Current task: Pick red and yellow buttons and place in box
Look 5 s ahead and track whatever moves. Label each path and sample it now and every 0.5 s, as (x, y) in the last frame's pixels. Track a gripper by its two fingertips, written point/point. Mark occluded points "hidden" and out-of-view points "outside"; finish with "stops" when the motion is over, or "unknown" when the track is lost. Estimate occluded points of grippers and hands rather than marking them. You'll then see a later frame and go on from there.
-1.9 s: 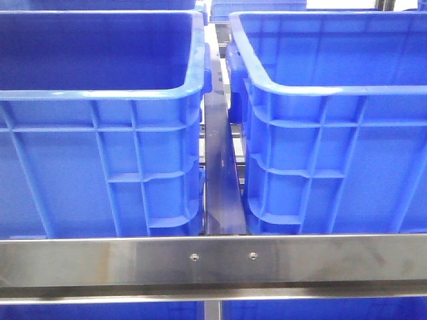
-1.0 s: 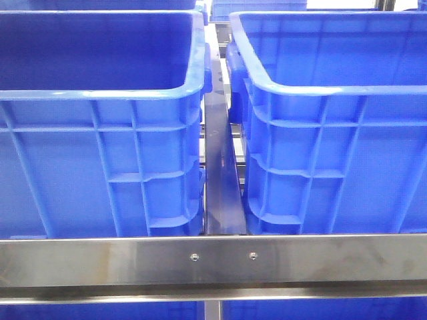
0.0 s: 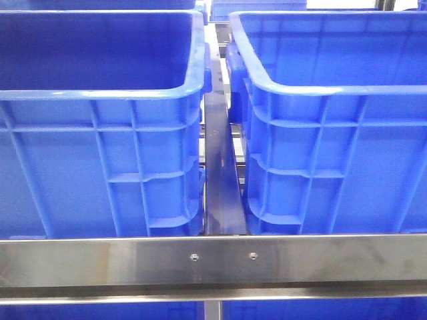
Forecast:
left gripper: outside outside (16, 42)/(52, 37) (46, 108)/(100, 101) (58, 135)/(109, 129) (70, 144)/(100, 139) (62, 88)/(79, 84) outside outside outside outside

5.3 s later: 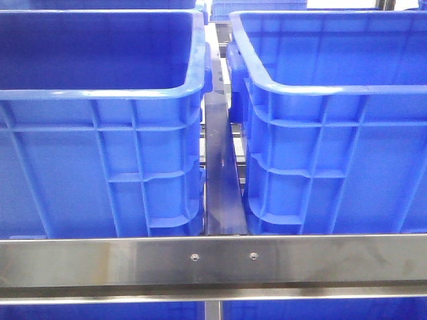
red push button: hidden hidden hidden hidden hidden hidden hidden hidden hidden (288, 0) (353, 51)

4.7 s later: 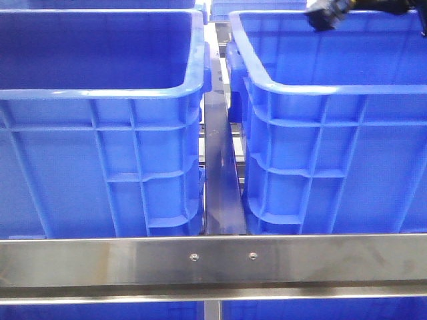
red push button: (333, 9) (366, 79) (366, 87) hidden hidden hidden hidden hidden hidden hidden hidden
right gripper: (336, 0)/(348, 9) (354, 65)/(368, 89) (355, 75)/(368, 97) (353, 86)/(366, 108) (348, 88)/(368, 122) (353, 85)/(377, 126) (367, 64)/(391, 99) outside outside outside outside

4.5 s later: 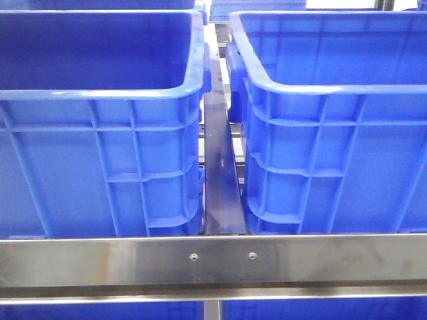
left gripper: outside outside outside outside (0, 57)/(3, 54) (0, 91)/(5, 88) (0, 124)/(8, 122) (0, 144)/(9, 143) outside outside outside

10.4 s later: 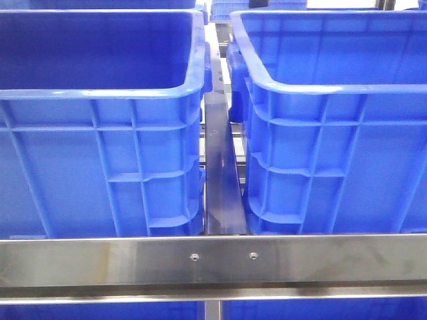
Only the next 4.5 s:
yellow push button: hidden hidden hidden hidden (383, 34) (377, 52) (370, 70) (370, 79) (367, 86) hidden
right gripper: outside outside outside outside (387, 10)/(399, 40) (382, 31)/(393, 60) (376, 51)/(386, 80) (376, 61)/(385, 89) (377, 61)/(390, 99) (375, 55)/(391, 103)

